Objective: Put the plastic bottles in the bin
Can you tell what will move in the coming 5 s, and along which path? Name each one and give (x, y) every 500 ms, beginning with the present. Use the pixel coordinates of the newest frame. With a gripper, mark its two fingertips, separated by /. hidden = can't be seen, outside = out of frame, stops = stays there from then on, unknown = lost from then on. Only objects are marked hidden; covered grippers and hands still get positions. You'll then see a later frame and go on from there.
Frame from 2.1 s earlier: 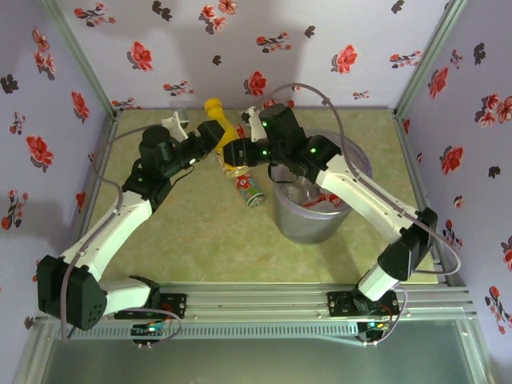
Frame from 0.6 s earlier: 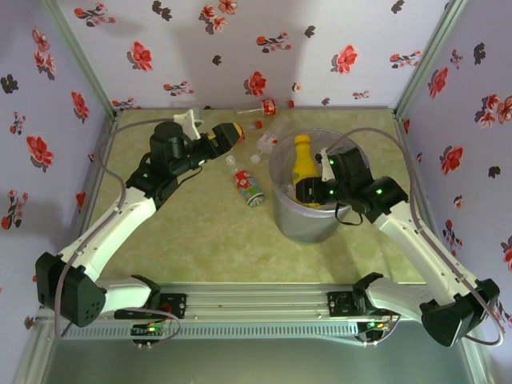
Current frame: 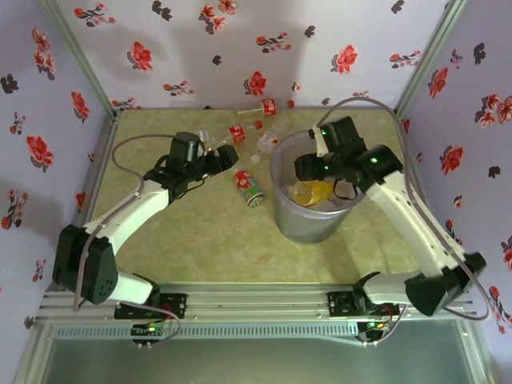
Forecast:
bottle with red and green label: (246, 183) (246, 183) (246, 183) (244, 184) (238, 188) (233, 182) (224, 158) (220, 156) (216, 153) (215, 149) (273, 134)
robot's left gripper: (217, 163)/(235, 154) (218, 167)/(236, 158) (220, 173)/(242, 166) (223, 180)/(247, 173) (228, 179)/(245, 174) (227, 167)/(242, 162) (218, 145)/(229, 137) (207, 140)/(215, 132) (208, 140)/(214, 131) (205, 139)/(213, 125) (191, 138)/(200, 124)
robot's right gripper: (301, 167)/(320, 164) (297, 183)/(310, 182) (303, 167)/(323, 164) (316, 168)/(340, 164) (322, 172)/(348, 169) (320, 173)/(345, 169) (266, 162)/(287, 155) (212, 168)/(237, 158) (204, 169)/(221, 163) (208, 164)/(222, 160) (267, 138)/(281, 135)

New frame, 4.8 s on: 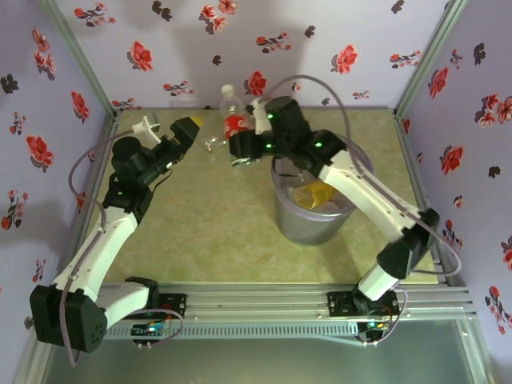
yellow bottle: (316, 194) (316, 194) (315, 195) (315, 196) (316, 196) (319, 204) (321, 210) stops
bottle with red and green label: (237, 129) (314, 139) (314, 179) (317, 180) (325, 178) (332, 184) (336, 190) stops
grey plastic bin: (320, 187) (320, 187) (320, 187) (320, 188) (321, 187) (326, 194) (331, 200) stops
robot's left gripper: (192, 134)/(200, 120) (195, 145)/(205, 130) (198, 152)/(208, 136) (199, 153)/(209, 137) (199, 153)/(209, 137) (199, 154)/(209, 138) (199, 155)/(210, 140) (196, 145)/(215, 133) (204, 127)/(227, 129) (209, 133)/(230, 140) (212, 141)/(229, 147)
robot's right gripper: (230, 144)/(243, 142) (305, 156)/(319, 153) (308, 194)/(322, 193) (313, 180)/(336, 177) (308, 168)/(321, 165) (324, 164)/(338, 162) (326, 181)/(340, 179) (317, 163)/(338, 161) (318, 157)/(337, 156) (329, 164)/(349, 165) (330, 167)/(352, 169)

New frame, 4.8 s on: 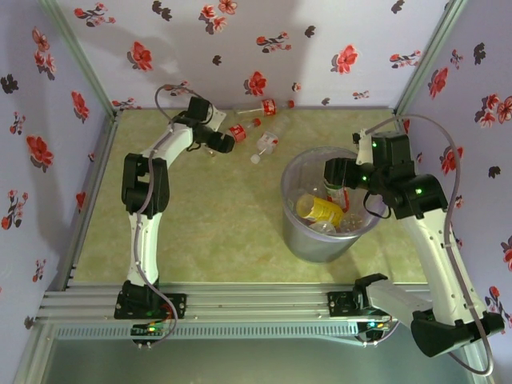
clear cola bottle with red cap: (232, 136) (233, 138) (235, 139) (232, 132) (234, 123) (248, 122) (251, 122) (269, 117) (321, 143) (329, 174) (323, 185)
robot's left gripper: (212, 138)/(230, 146) (214, 147)/(229, 153) (218, 149)/(229, 154) (217, 154)/(227, 159) (213, 143)/(226, 146) (233, 150)/(245, 155) (235, 152)/(247, 157) (224, 148)/(251, 159) (238, 152)/(261, 162) (260, 152)/(280, 163) (269, 158)/(288, 167)
robot's right gripper: (329, 167)/(349, 168) (329, 168)/(354, 170) (328, 172)/(354, 174) (326, 167)/(351, 169) (297, 143)/(319, 145) (253, 118)/(275, 120) (242, 116)/(256, 118) (259, 107)/(271, 109) (326, 134)/(341, 133) (318, 168)/(332, 164) (317, 168)/(330, 166)

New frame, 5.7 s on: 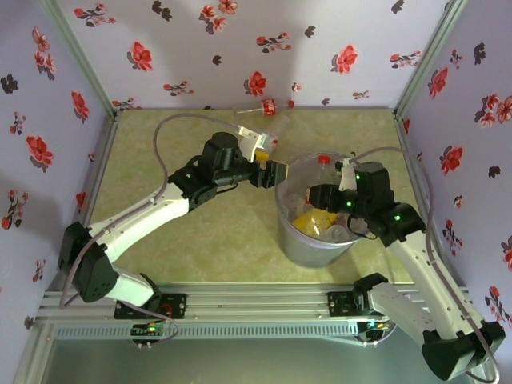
yellow bottle: (321, 215) (321, 215) (320, 214) (315, 206) stops
clear cola bottle with red cap: (319, 199) (318, 198) (315, 199) (311, 188) stops
clear bottle with white cap and label: (270, 139) (270, 139) (270, 139) (270, 139) (270, 139) (270, 139) (270, 139) (270, 139) (268, 138) (258, 127) (232, 114)
grey plastic bin: (326, 208) (326, 208) (325, 208) (320, 199) stops
robot's left gripper: (269, 157)/(288, 167) (270, 158)/(288, 168) (269, 158)/(288, 167) (270, 159)/(289, 168) (253, 145)/(274, 152) (242, 128)/(266, 130) (249, 136)/(272, 138) (253, 146)/(275, 149) (256, 149)/(271, 151) (246, 141)/(261, 142) (220, 132)/(237, 134)
robot's right gripper: (310, 192)/(322, 193) (318, 181)/(340, 179) (316, 193)/(328, 192) (310, 185)/(322, 184) (313, 170)/(330, 171) (318, 159)/(338, 161) (319, 158)/(345, 162) (324, 165)/(351, 168) (326, 168)/(354, 171) (327, 168)/(355, 172) (304, 142)/(330, 144)

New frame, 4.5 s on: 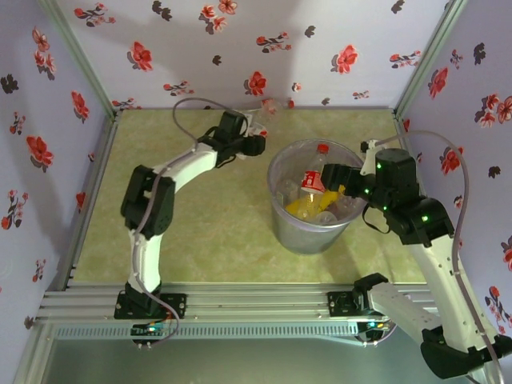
yellow bottle: (314, 202) (314, 202) (314, 202) (314, 202) (314, 202) (314, 203) (313, 203) (313, 204) (319, 205) (326, 206) (334, 208)
clear cola bottle with red cap: (312, 186) (313, 186) (313, 186) (313, 186) (313, 186) (315, 187) (320, 190) (324, 193) (331, 195) (339, 196) (346, 198)
clear bottle with white cap and label: (258, 127) (232, 114) (253, 135) (263, 136) (283, 123) (294, 130) (299, 152) (303, 173) (308, 179) (312, 181) (317, 183)
grey plastic bin: (318, 195) (318, 195) (318, 195) (318, 195) (318, 195) (318, 195) (318, 195) (318, 195) (325, 196) (332, 198) (340, 200)
robot's left gripper: (246, 141)/(261, 143) (220, 132)/(237, 134) (239, 152)/(255, 158) (246, 153)/(261, 160) (242, 148)/(268, 160) (243, 151)/(267, 164) (262, 159)/(278, 167) (268, 159)/(283, 166) stops
robot's right gripper: (327, 168)/(355, 172) (305, 142)/(331, 144) (257, 125)/(284, 124) (257, 122)/(277, 122) (267, 114)/(281, 114) (335, 99)/(350, 101) (328, 140)/(343, 140) (304, 164)/(317, 165) (296, 165)/(309, 166) (294, 171)/(314, 172) (313, 158)/(338, 155)

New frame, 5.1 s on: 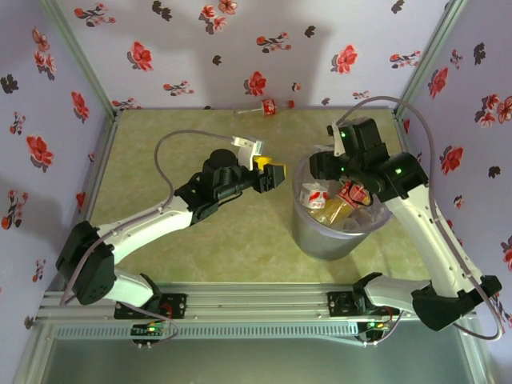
yellow bottle: (335, 208) (336, 205) (336, 204) (333, 203) (330, 202) (326, 201) (318, 199) (306, 197) (298, 197) stops
clear cola bottle with red cap: (348, 198) (345, 192) (342, 188) (338, 186) (334, 184) (330, 182) (320, 181) (307, 180) (298, 180) stops
clear bottle with white cap and label: (318, 183) (318, 183) (318, 183) (314, 182) (310, 182) (306, 181) (296, 181) (283, 181) (274, 182) stops
clear cola bottle with red cap: (264, 107) (264, 107) (264, 107) (264, 107) (264, 107) (264, 107) (265, 107) (272, 109) (289, 116) (302, 127) (313, 135)
grey plastic bin: (342, 200) (342, 198) (342, 197) (338, 196) (334, 195) (330, 194) (322, 192) (308, 190) (299, 190) stops
robot's left gripper: (272, 161)/(286, 167) (268, 161)/(283, 167) (240, 126)/(262, 132) (231, 110)/(253, 114) (223, 105)/(243, 105) (224, 114)/(241, 106) (234, 116)/(246, 108) (241, 119)/(252, 112) (264, 128)/(274, 122) (248, 112)/(258, 105) (254, 110)/(266, 103)
robot's right gripper: (315, 163)/(336, 160) (311, 170)/(331, 168) (362, 156)/(389, 159) (377, 176)/(397, 183) (361, 177)/(377, 183) (359, 175)/(375, 181) (350, 172)/(365, 178) (333, 170)/(348, 175) (325, 170)/(339, 174) (325, 168)/(344, 174) (330, 164)/(349, 170)

